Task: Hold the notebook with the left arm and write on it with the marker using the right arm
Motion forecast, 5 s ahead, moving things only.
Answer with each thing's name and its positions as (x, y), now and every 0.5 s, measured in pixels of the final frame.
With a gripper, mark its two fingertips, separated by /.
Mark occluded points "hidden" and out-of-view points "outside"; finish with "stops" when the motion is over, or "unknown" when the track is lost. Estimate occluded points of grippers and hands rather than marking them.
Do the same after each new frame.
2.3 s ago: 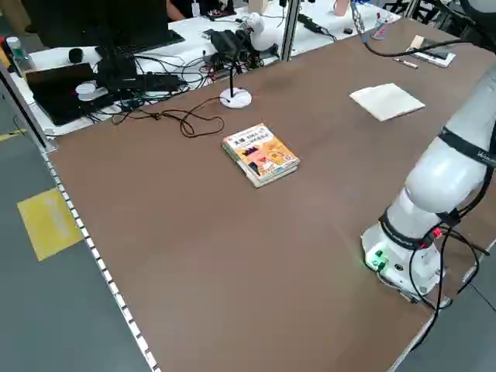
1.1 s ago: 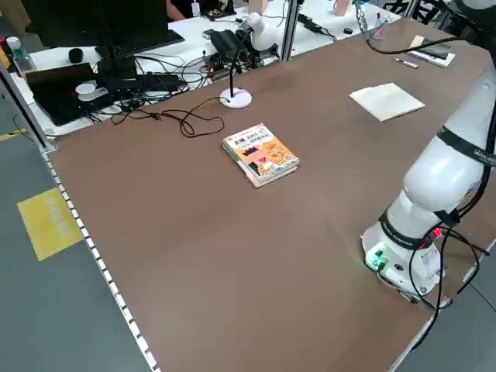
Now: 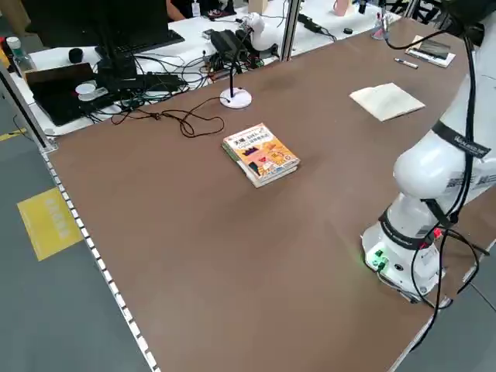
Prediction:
left gripper: (362, 12)/(381, 6) (373, 26)/(390, 20) (383, 40)/(398, 34) (382, 58)/(396, 52) (379, 78)/(392, 72) (375, 87)/(387, 81) (372, 92)/(385, 86) (370, 96)/(383, 90) (369, 101)/(381, 94) (366, 103)/(378, 97) (363, 105)/(376, 99)

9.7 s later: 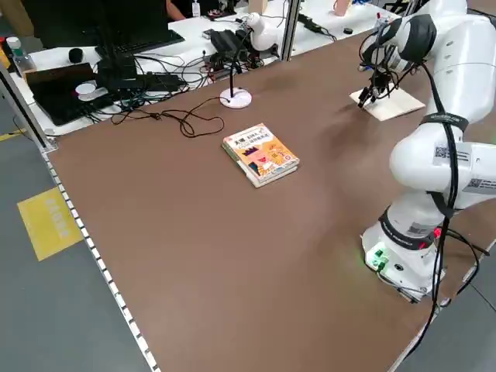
right gripper: (405, 46)/(415, 40) (403, 57)/(413, 50) (403, 59)/(413, 53) (402, 62)/(412, 56) (402, 65)/(412, 59) (403, 65)/(410, 60) (405, 64)/(408, 61) (405, 64)/(408, 61) (405, 64)/(408, 61) (405, 64)/(408, 60) (406, 58)/(410, 55)

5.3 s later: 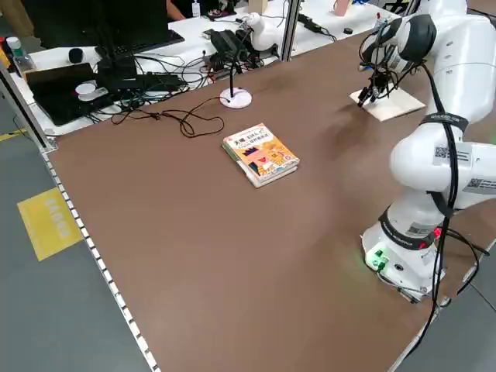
white marker pen: hidden hidden hidden (417, 80) (421, 85) (425, 88) (426, 87) (426, 84) (426, 87) (426, 89) (426, 91)
right gripper: (407, 54)/(411, 52) (410, 63)/(413, 62) (412, 71)/(416, 72) (416, 78)/(419, 80) (420, 84)/(424, 86) (423, 86)/(427, 89) (424, 85)/(428, 87) (425, 83)/(429, 85) (424, 85)/(428, 88) (424, 88)/(428, 90) (424, 89)/(428, 92)

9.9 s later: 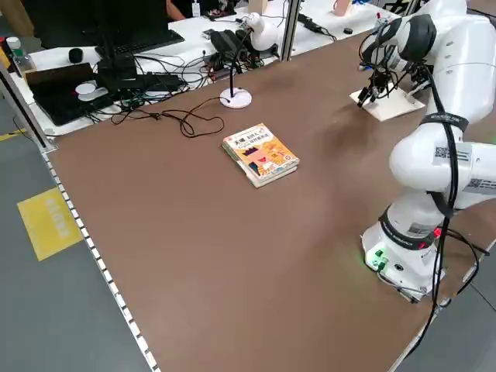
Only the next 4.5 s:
right gripper: (416, 88)/(420, 91) (416, 88)/(420, 91) (417, 88)/(421, 91) (417, 88)/(421, 91) (416, 88)/(420, 91) (416, 87)/(420, 90) (416, 85)/(420, 88) (415, 84)/(419, 87) (433, 58)/(437, 61) (444, 32)/(448, 35)

